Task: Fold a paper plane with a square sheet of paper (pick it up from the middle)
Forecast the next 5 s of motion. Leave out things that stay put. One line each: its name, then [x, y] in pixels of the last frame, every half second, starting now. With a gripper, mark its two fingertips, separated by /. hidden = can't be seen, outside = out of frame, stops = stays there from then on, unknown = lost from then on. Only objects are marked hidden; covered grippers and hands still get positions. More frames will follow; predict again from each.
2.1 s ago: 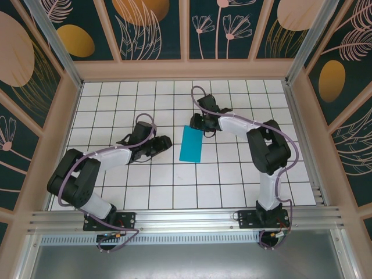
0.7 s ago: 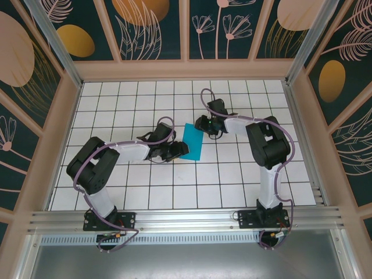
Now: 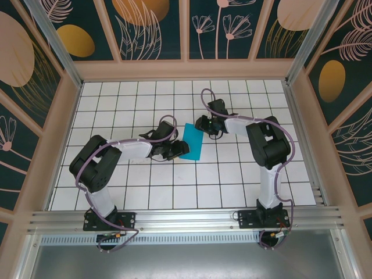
robot's left gripper: [179, 155]/[188, 152] [180, 149]/[188, 146] [178, 151]/[187, 148] [180, 151]/[189, 149] [184, 150]/[191, 148] [182, 150]/[190, 148] [182, 148]/[189, 146] [185, 140]/[193, 138] [184, 149]/[191, 147] [187, 148]/[192, 147] [186, 147]/[188, 146]

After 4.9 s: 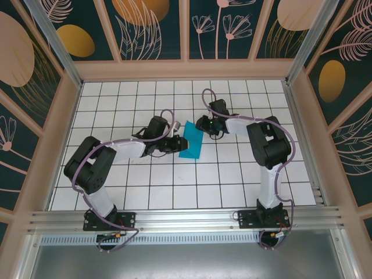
robot's left gripper: [186, 147]/[189, 146] [182, 150]/[183, 150] [181, 151]/[185, 149] [188, 145]/[192, 143] [189, 143]/[193, 140] [189, 141]/[190, 140] [188, 141]/[189, 141] [190, 142]/[192, 141] [195, 140]/[197, 140] stops
robot's right gripper: [198, 127]/[203, 129] [199, 131]/[203, 132] [196, 144]/[197, 144] [196, 144]/[197, 145] [199, 141]/[202, 143] [197, 140]/[200, 142] [193, 142]/[195, 143] [198, 144]/[198, 144] [199, 143]/[200, 143] stops

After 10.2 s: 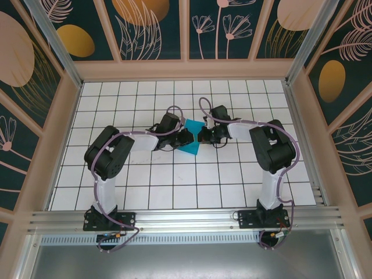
robot's right gripper: [199, 140]/[199, 141] [198, 141]/[199, 141] [195, 140]/[196, 140] [190, 147]/[191, 147] [193, 152]/[194, 152] [195, 154]/[195, 154] [196, 146]/[196, 146] [193, 152]/[194, 152] stops

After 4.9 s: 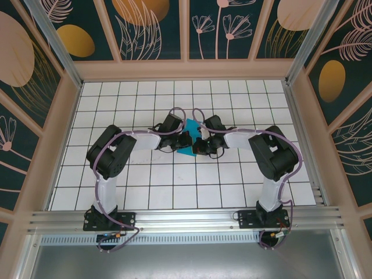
robot's left gripper: [190, 143]/[191, 143] [187, 137]/[187, 137] [177, 127]/[178, 127] [183, 128]/[184, 128] [186, 135]/[187, 134] stops
robot's right gripper: [194, 153]/[194, 153] [194, 153]/[194, 153] [194, 153]/[194, 153] [194, 152]/[194, 152] [194, 152]/[194, 152] [191, 144]/[191, 144] [191, 145]/[191, 145] [193, 150]/[194, 150] [196, 153]/[196, 153] [189, 145]/[189, 145] [193, 153]/[193, 153]

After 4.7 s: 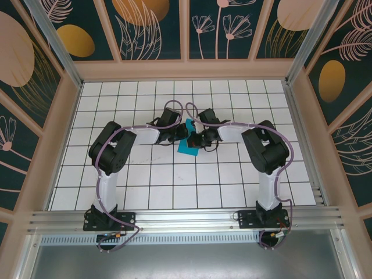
teal folded paper: [191, 137] [191, 137] [191, 137] [191, 137] [191, 136] [191, 135] [189, 134] [182, 121] [165, 114] [165, 120] [176, 126]
robot's left gripper: [185, 134]/[186, 134] [185, 134]/[186, 134] [184, 130]/[188, 129] [181, 136]/[186, 133] [183, 139]/[188, 136] [186, 138]/[191, 136] [190, 134]/[190, 134] [182, 123]/[182, 123] [167, 110]/[167, 110] [170, 124]/[171, 124] [178, 132]/[181, 133]
robot's right gripper: [189, 146]/[189, 146] [196, 157]/[196, 157] [199, 138]/[202, 138] [198, 136]/[202, 137] [201, 135]/[201, 135] [202, 136]/[202, 136] [204, 132]/[208, 134] [216, 116]/[227, 120] [226, 116]/[242, 124] [237, 116]/[252, 127] [240, 117]/[254, 128]

